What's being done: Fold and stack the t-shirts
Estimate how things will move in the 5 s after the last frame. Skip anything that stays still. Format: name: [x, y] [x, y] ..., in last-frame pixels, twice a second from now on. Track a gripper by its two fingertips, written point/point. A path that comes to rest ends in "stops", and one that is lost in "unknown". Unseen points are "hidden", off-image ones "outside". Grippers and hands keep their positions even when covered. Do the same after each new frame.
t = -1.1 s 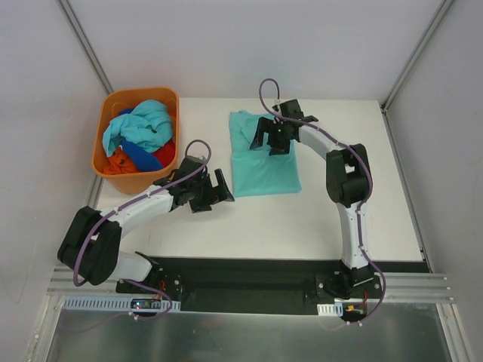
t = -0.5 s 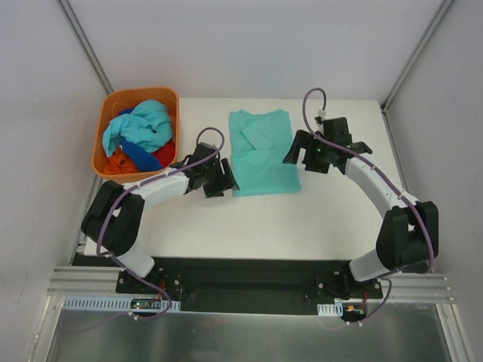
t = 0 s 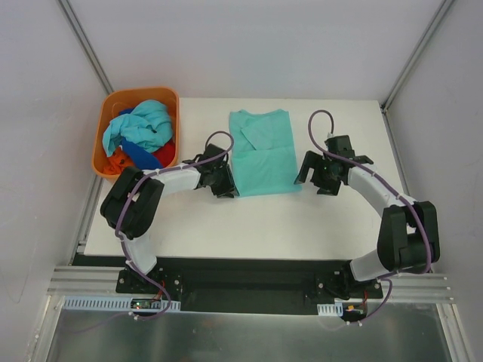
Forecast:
teal t-shirt: [263, 154] [263, 154] [262, 170] [266, 195] [270, 207] [270, 194] [269, 187] [266, 182] [263, 179] [259, 180] [259, 180]
robot's left gripper: [234, 196]/[239, 194] [238, 196]/[239, 196] [236, 202]/[236, 202] [233, 213]/[233, 213] [235, 193]/[236, 193] [234, 167]/[234, 167] [241, 158]/[242, 158] [236, 156]/[237, 156] [228, 153]/[229, 153] [218, 164]/[231, 157] [226, 149]/[247, 141]
robot's right gripper: [296, 182]/[317, 191] [297, 187]/[308, 192] [299, 202]/[299, 202] [311, 217]/[311, 217] [315, 198]/[315, 198] [314, 178]/[314, 178] [308, 170]/[308, 170] [302, 164]/[303, 164] [298, 154]/[298, 154] [285, 152]/[301, 158] [275, 141]/[294, 148]

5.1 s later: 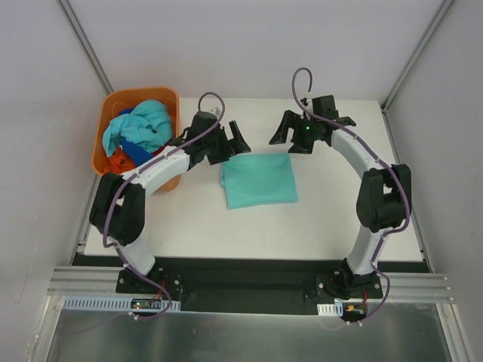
teal t-shirt: [259, 180] [259, 178] [259, 178] [259, 178] [255, 177] [281, 163] [327, 139] [342, 135] stops
robot's left gripper: [229, 158]/[250, 149] [229, 170]/[248, 160] [229, 161]/[249, 153] [202, 192]/[223, 185] [198, 201]/[219, 193] [189, 199]/[212, 191] [183, 190]/[206, 180] [183, 186]/[206, 176] [178, 180]/[202, 170] [173, 192]/[196, 181] [171, 209]/[194, 197]
robot's right gripper: [271, 143]/[289, 151] [265, 149]/[282, 158] [281, 149]/[302, 155] [288, 175]/[303, 179] [284, 178]/[284, 178] [316, 145]/[317, 145] [356, 140]/[356, 140] [372, 134]/[372, 134] [363, 132]/[386, 136] [351, 141]/[377, 152] [328, 197]/[352, 206]

